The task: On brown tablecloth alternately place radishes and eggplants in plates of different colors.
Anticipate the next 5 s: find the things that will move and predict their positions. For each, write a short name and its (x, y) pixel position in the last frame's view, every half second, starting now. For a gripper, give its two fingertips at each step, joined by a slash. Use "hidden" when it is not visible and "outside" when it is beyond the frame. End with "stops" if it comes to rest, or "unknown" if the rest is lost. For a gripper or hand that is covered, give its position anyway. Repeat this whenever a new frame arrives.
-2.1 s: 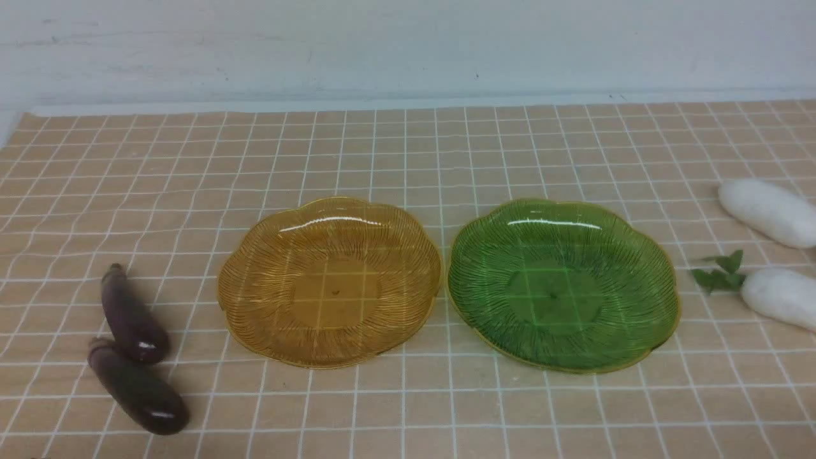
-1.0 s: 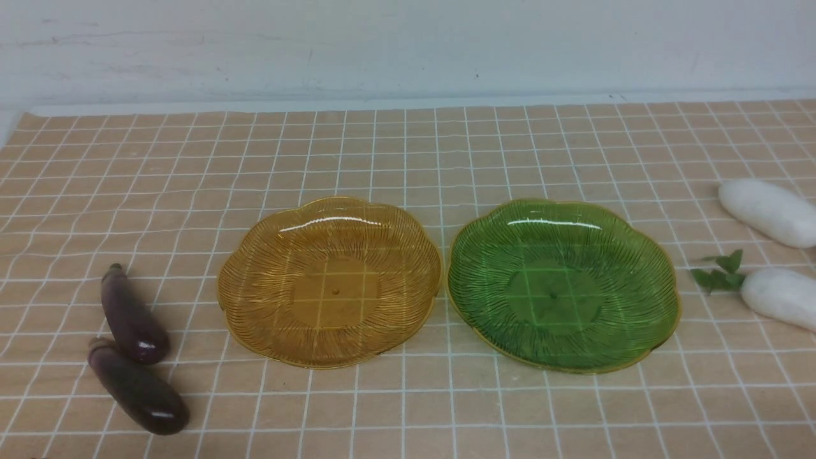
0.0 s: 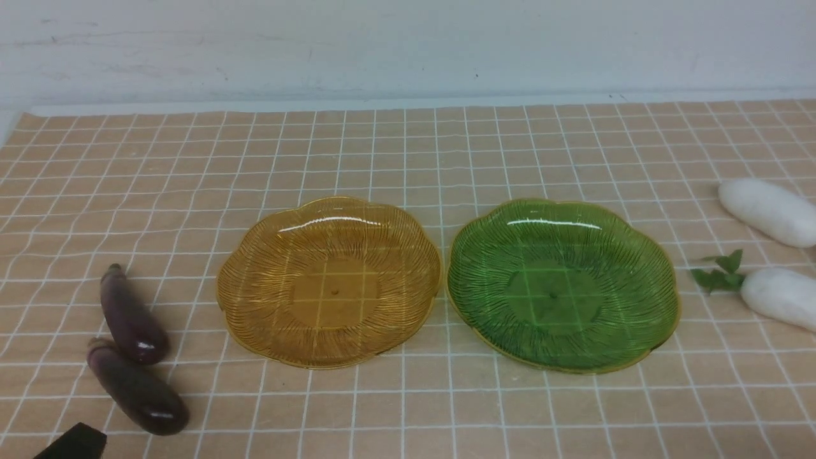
white radish with green leaves: (780, 296) (780, 296) (780, 296) (780, 296) (780, 296) (791, 274) (597, 207) (579, 255) (565, 293) stops
robot's left gripper: (85, 434)/(85, 434) (119, 436)/(119, 436) (132, 442)/(148, 439) (123, 440)/(160, 435) (132, 435)/(168, 430) (137, 426)/(173, 421) (138, 425)/(174, 419) (138, 425)/(174, 419) (138, 421)/(174, 415) (139, 417)/(174, 410) (91, 341)/(131, 336)
robot's right gripper: outside outside outside (775, 293)/outside (791, 324)/outside (633, 211)/(678, 209) (534, 254)/(587, 237) (775, 141)/(778, 140) (810, 208)/outside (745, 235)/(798, 225) (720, 200)/(765, 207)

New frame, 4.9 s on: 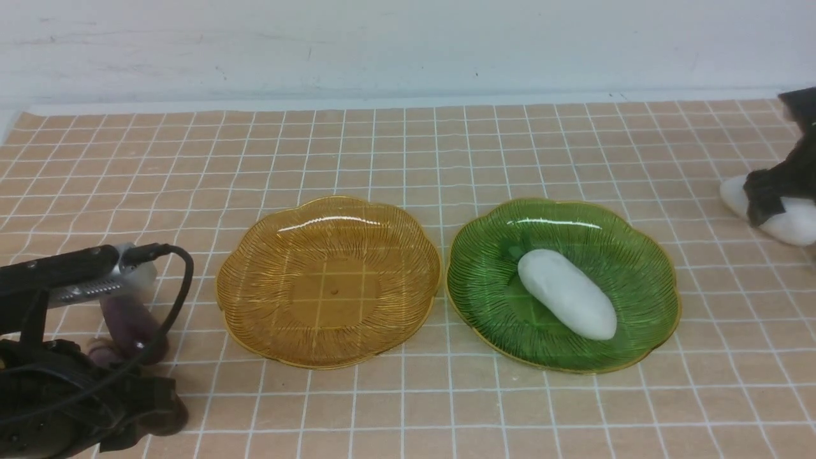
white radish with green leaves: (773, 210) (748, 175) (593, 218) (586, 245) (584, 256) stops
purple eggplant: (133, 317) (133, 317) (133, 317) (133, 317) (133, 317) (159, 271) (227, 239) (330, 276) (358, 288) stops
robot's left gripper: (106, 350)/(145, 343) (67, 346)/(114, 340) (48, 347)/(121, 334) (72, 358)/(139, 336) (103, 317)/(159, 295) (127, 309)/(155, 298) (319, 229)/(350, 223) (346, 261)/(392, 256) (150, 195)/(151, 195) (112, 348)/(163, 329) (129, 411)/(165, 400)
robot's right gripper: (738, 219)/(784, 221) (606, 200)/(647, 199) (568, 260)/(620, 240) (574, 245)/(636, 230) (582, 248)/(638, 235) (584, 248)/(639, 234) (674, 293)/(713, 280) (815, 344)/outside outside outside outside

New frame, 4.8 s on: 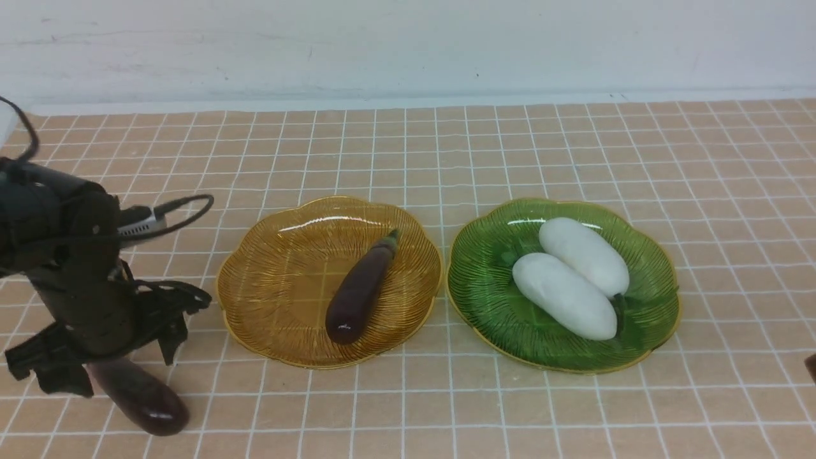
purple eggplant: (138, 389) (134, 388) (199, 333) (264, 279) (277, 268) stops
robot's left gripper: (105, 413)/(172, 386) (157, 348)/(187, 342) (302, 241)/(334, 244) (307, 237)/(339, 243) (318, 230)/(318, 230) (250, 153)/(250, 153) (126, 73)/(126, 73) outside (47, 378)/(47, 378) (115, 424)/(115, 424) outside

